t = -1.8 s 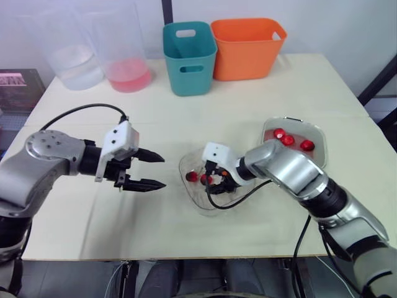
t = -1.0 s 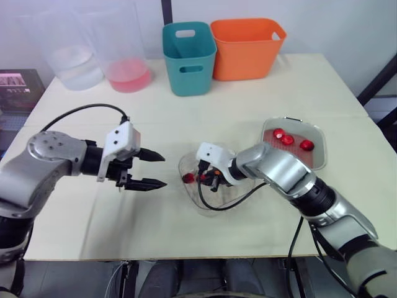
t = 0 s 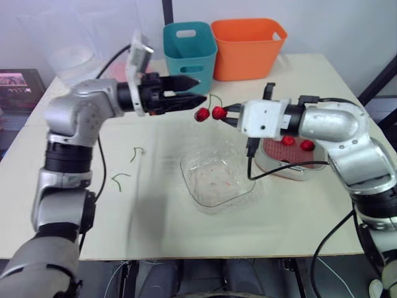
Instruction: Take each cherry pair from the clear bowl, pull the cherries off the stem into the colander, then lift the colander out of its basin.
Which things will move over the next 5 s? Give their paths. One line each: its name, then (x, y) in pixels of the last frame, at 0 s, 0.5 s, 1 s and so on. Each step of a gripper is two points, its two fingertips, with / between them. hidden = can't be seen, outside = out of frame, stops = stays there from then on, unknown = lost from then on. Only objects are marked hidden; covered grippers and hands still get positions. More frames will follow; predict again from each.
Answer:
red cherry: (219, 113) (218, 107) (218, 107) (215, 105) (216, 106) (223, 108) (256, 118) (289, 128) (295, 140) (284, 152) (283, 153)
red cherry: (202, 114) (199, 110) (198, 111) (194, 108) (195, 110) (195, 111) (195, 113) (194, 115) (192, 116) (193, 116) (202, 114)
green cherry stem: (214, 99) (212, 96) (212, 96) (209, 93) (211, 93) (211, 95) (209, 99) (206, 104) (204, 106) (205, 106) (215, 103)
left gripper: (200, 82)/(207, 98) (215, 83)/(221, 96) (218, 89)/(220, 91) (215, 86)/(217, 88) (217, 87)/(219, 89) (217, 88)/(219, 90) (216, 91)/(218, 93) (215, 94)/(216, 97) (212, 96)/(214, 98) (213, 95)/(215, 97) (224, 91)/(226, 94)
right gripper: (222, 109)/(220, 119) (221, 102)/(220, 114) (220, 101)/(218, 116) (231, 93)/(215, 118) (222, 98)/(205, 113) (220, 103)/(210, 109) (253, 113)/(243, 120) (285, 124)/(275, 130) (299, 125)/(286, 135) (286, 121)/(269, 134) (217, 115)/(207, 123)

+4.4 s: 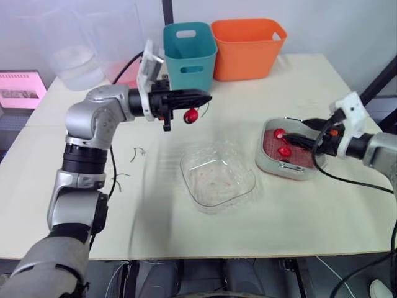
red cherry: (284, 151) (284, 153) hidden hidden hidden hidden hidden hidden (279, 148) (279, 148) (276, 146)
red cherry: (190, 116) (202, 114) (203, 115) (203, 117) (203, 117) (204, 118) (206, 121) (203, 140) (242, 141) (294, 141) (299, 154)
green cherry stem: (203, 106) (214, 103) (216, 106) (216, 106) (215, 106) (214, 106) (215, 107) (213, 101) (205, 103) (202, 113) (180, 114)
left gripper: (210, 96)/(212, 97) (223, 91)/(225, 93) (225, 95)/(226, 97) (225, 95)/(226, 97) (223, 95)/(225, 97) (222, 95)/(223, 96) (222, 95)/(223, 97) (221, 87)/(223, 89) (215, 90)/(216, 92) (212, 102)/(214, 105) (187, 103)/(189, 105)
right gripper: (301, 122)/(282, 136) (225, 116)/(215, 124) (202, 110)/(185, 119) (191, 114)/(181, 122) (191, 115)/(184, 119) (193, 115)/(187, 119) (195, 118)/(190, 122) (193, 138)/(188, 142) (233, 140)/(228, 144) (288, 137)/(279, 144) (275, 122)/(264, 137)

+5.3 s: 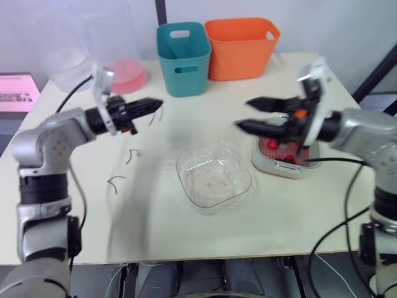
red cherry: (273, 144) hidden hidden (283, 143) (276, 141) (277, 141) (280, 141) (278, 140) (280, 142) (286, 135) (290, 127)
red cherry: (290, 160) hidden hidden (303, 165) (297, 162) (298, 163) (301, 163) (300, 162) (303, 161) (309, 156) (313, 149)
green cherry stem: (158, 113) (111, 153) (109, 155) (113, 153) (107, 156) (109, 156) hidden hidden hidden hidden hidden
grey-green colander: (287, 145) (298, 149) (297, 148) (301, 151) (295, 148) (297, 148) (299, 149) (298, 148) (300, 148) (305, 140) (309, 133)
red cherry: hidden (285, 135) (283, 135) (290, 138) (282, 135) (284, 135) (287, 135) (286, 135) (288, 137) (294, 130) (299, 121)
red cherry: hidden hidden hidden (300, 143) (292, 141) (294, 142) (297, 142) (295, 141) (298, 143) (303, 137) (307, 129)
red cherry: hidden hidden hidden (316, 150) (310, 147) (312, 147) hidden hidden hidden (319, 143) (325, 134)
left gripper: (162, 101)/(164, 102) (112, 143)/(113, 145) (110, 143)/(111, 145) (119, 112)/(132, 120) (116, 112)/(136, 124) (138, 120)/(152, 145) (178, 141)/(183, 174) (192, 140)/(197, 178) (190, 138)/(195, 175) (185, 137)/(191, 171) (185, 131)/(191, 164)
right gripper: (246, 102)/(234, 123) (183, 146)/(176, 176) (189, 143)/(182, 170) (299, 101)/(280, 111) (366, 140)/(363, 143) (347, 108)/(324, 129) (297, 156)/(293, 179) (294, 164)/(292, 178) (298, 166)/(294, 176) (306, 159)/(302, 169) (311, 152)/(306, 163)

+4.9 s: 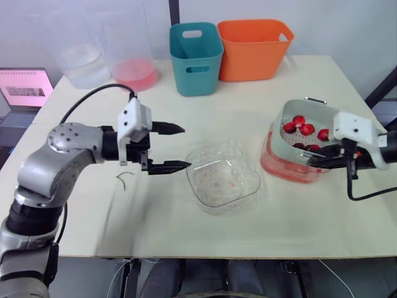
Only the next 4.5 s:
red cherry: (290, 128) (290, 125) (289, 127) (287, 128) (276, 91) (229, 103) (217, 113) (214, 118) (216, 126) (219, 127)
red cherry: (313, 149) (314, 147) (313, 148) (311, 149) hidden hidden hidden hidden (241, 131) (244, 133)
grey-green colander: (309, 133) (310, 131) (310, 132) (308, 133) (295, 94) (244, 102) (229, 110) (225, 115) (227, 122) (230, 123)
red cherry: (298, 122) (300, 119) (299, 120) (296, 121) (284, 84) (234, 94) (220, 105) (217, 112) (218, 117) (220, 118)
red cherry: (307, 129) (308, 127) (307, 129) (305, 130) (293, 94) (244, 102) (230, 110) (226, 115) (228, 120) (230, 122)
red cherry: (324, 135) (326, 133) (326, 134) (323, 135) (306, 100) (253, 105) (239, 111) (236, 115) (238, 120) (240, 122)
left gripper: (185, 131)/(192, 164) (184, 130)/(190, 162) (182, 129)/(188, 160) (182, 123)/(190, 154) (164, 109)/(176, 137) (154, 114)/(167, 140) (153, 116)/(166, 142) (153, 117)/(166, 143) (133, 119)/(148, 140) (122, 147)/(138, 166)
right gripper: (310, 153)/(306, 163) (313, 151)/(308, 161) (312, 152)/(308, 163) (310, 153)/(306, 163) (295, 114)/(291, 128) (243, 116)/(242, 128) (234, 112)/(233, 125) (238, 103)/(236, 120) (278, 94)/(267, 110) (321, 151)/(306, 164)

